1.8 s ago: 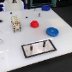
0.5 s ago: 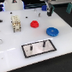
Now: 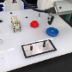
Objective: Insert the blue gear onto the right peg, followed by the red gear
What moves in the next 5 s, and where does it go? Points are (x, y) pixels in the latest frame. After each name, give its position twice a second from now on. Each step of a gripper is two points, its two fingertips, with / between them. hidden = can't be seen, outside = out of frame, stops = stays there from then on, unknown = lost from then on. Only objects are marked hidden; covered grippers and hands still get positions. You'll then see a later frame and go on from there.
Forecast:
blue gear: (53, 32) (53, 32) (53, 32) (53, 32) (53, 32) (54, 31) (57, 29) (57, 27) (54, 29) (51, 33) (47, 38)
robot gripper: (50, 24)/(68, 21) (49, 33)/(66, 29) (48, 36)/(65, 32) (47, 36)/(64, 32) (48, 35)/(63, 32) (49, 34)/(61, 32) (51, 33)/(63, 30) (50, 30)/(64, 28) (47, 32)/(63, 29) (43, 37)/(60, 34) (39, 42)/(56, 39)

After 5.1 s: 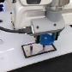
blue gear: (47, 39) (46, 41) (46, 41) (46, 41) (45, 43) (45, 45) (44, 46) stops
robot gripper: (38, 43)/(55, 40) (37, 44)/(54, 42) (37, 45)/(54, 42) (37, 45)/(54, 42) (37, 46)/(54, 43) (37, 48)/(53, 46) (37, 49)/(54, 46) (38, 44)/(59, 39) (39, 34)/(60, 31) (37, 27)/(56, 24) (32, 24)/(50, 21)

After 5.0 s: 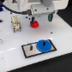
red gear: (35, 24) (35, 24) (35, 24) (36, 24) (37, 23) (39, 21) (42, 21) (45, 24) (47, 31) (46, 39) (47, 41)
robot gripper: (32, 24)/(50, 21) (30, 25)/(47, 22) (28, 26)/(44, 23) (31, 26)/(41, 24) (32, 25)/(41, 23) (34, 23)/(44, 22) (36, 23)/(46, 22) (38, 26)/(50, 24) (40, 34)/(53, 32) (40, 41)/(52, 38) (39, 43)/(52, 40)

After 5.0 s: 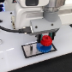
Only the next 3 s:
red gear: (47, 41) (47, 37) (45, 39) (45, 40) (45, 40) (45, 42) (45, 44)
robot gripper: (39, 43)/(52, 40) (40, 39)/(53, 37) (38, 41)/(51, 39) (38, 41)/(51, 39) (38, 42)/(52, 40) (35, 44)/(53, 41) (34, 45)/(54, 42)

